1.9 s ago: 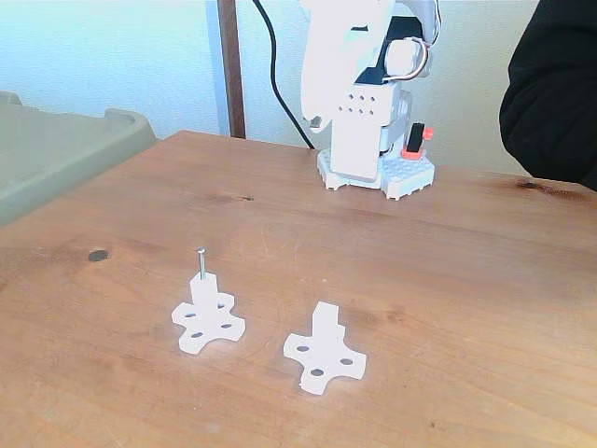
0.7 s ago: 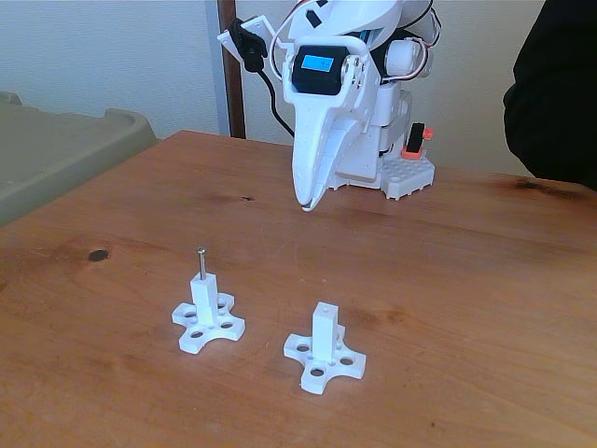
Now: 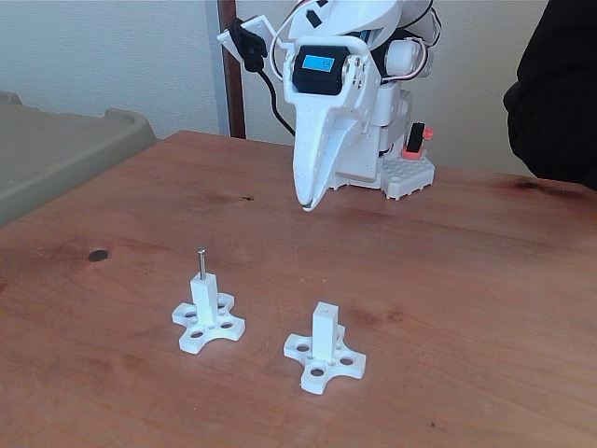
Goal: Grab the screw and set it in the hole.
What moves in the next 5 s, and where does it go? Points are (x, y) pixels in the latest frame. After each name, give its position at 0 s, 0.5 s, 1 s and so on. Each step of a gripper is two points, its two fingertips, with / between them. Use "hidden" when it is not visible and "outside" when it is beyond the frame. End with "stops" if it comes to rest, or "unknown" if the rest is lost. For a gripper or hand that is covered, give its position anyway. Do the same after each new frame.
gripper: (306, 204)/(306, 204) (304, 195)/(304, 195) (300, 164)/(300, 164) (292, 157)/(291, 157) (259, 172)/(249, 173) (231, 194)/(213, 198) (216, 203)/(193, 207) (214, 218)/(190, 224) (212, 230)/(188, 237) (210, 234)/(187, 242) (218, 242)/(195, 252)

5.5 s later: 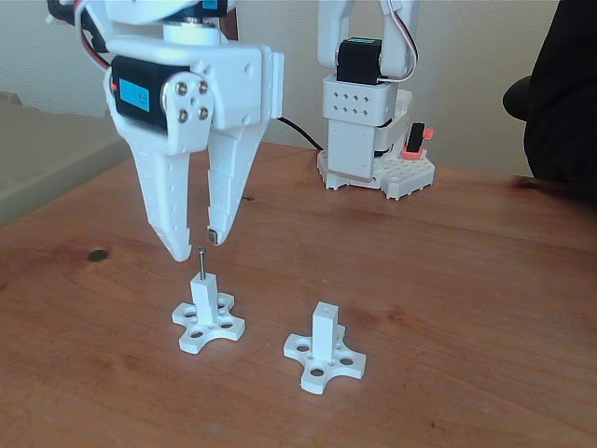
gripper: (209, 249)/(184, 259) (210, 253)/(186, 262) (207, 261)/(183, 271) (209, 264)/(185, 275) (201, 261)/(177, 271) (204, 262)/(180, 273) (204, 262)/(184, 271) (205, 262)/(189, 269) (202, 261)/(189, 267) (211, 269)/(198, 276) (208, 268)/(198, 273)

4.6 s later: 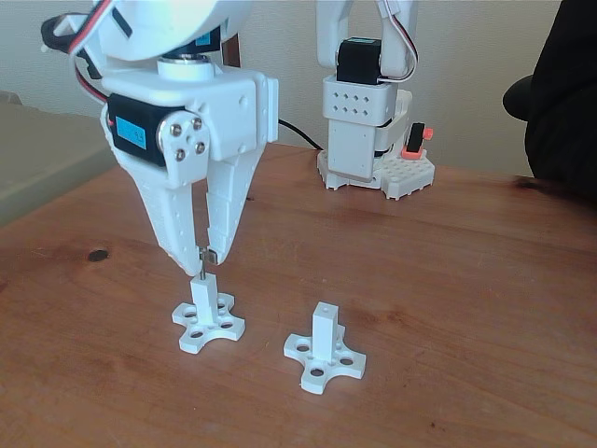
silver screw: (202, 265) (202, 265) (203, 265) (203, 265) (200, 261) (196, 244) (243, 244) (297, 258) (298, 255) (319, 264) (325, 276)
gripper: (210, 269)/(196, 275) (208, 268)/(201, 272) (207, 268)/(205, 268) (205, 267)/(203, 268) (205, 262)/(203, 263) (200, 246)/(198, 247) (250, 245)/(249, 246) (303, 259)/(302, 260) (305, 257)/(304, 258) (325, 260)/(324, 261) (336, 286)/(336, 286)

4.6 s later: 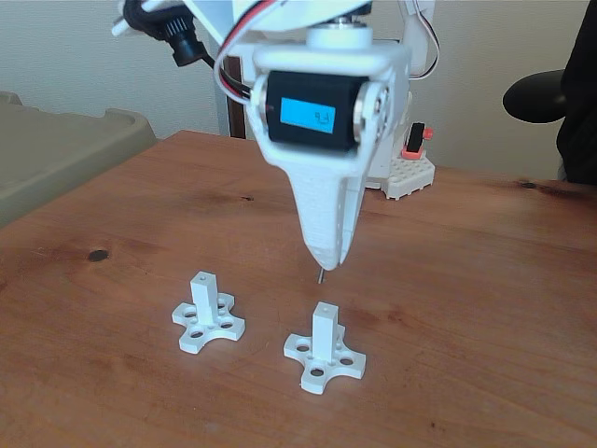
silver screw: (324, 266) (325, 278) (325, 290) (327, 295) stops
gripper: (332, 266)/(332, 267) (336, 286)/(336, 287) (335, 292)/(335, 293) (336, 297)/(336, 297) (339, 297)/(339, 298) (339, 297)/(339, 298) (339, 297)/(339, 298) (339, 297)/(339, 297) (342, 297)/(342, 298) (342, 299)/(342, 300) (337, 299)/(336, 299)

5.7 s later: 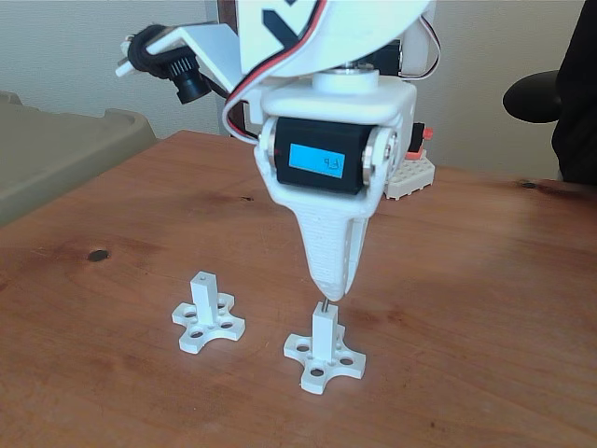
gripper: (337, 298)/(336, 299) (341, 299)/(341, 299) (341, 296)/(341, 297) (344, 297)/(343, 297) (345, 297)/(345, 298) (346, 297)/(346, 298) (346, 297)/(346, 297) (339, 297)/(338, 298) (330, 298)/(329, 299) (325, 299)/(322, 303) (325, 300)/(318, 310)

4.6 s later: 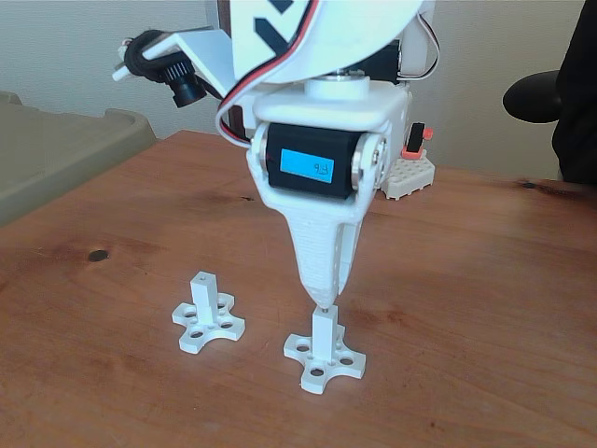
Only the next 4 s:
gripper: (325, 299)/(321, 304) (325, 300)/(318, 311) (314, 278)/(302, 291) (283, 227)/(281, 229) (297, 207)/(297, 207) (308, 217)/(308, 217) (314, 205)/(314, 205) (305, 194)/(305, 194) (305, 194)/(305, 194)

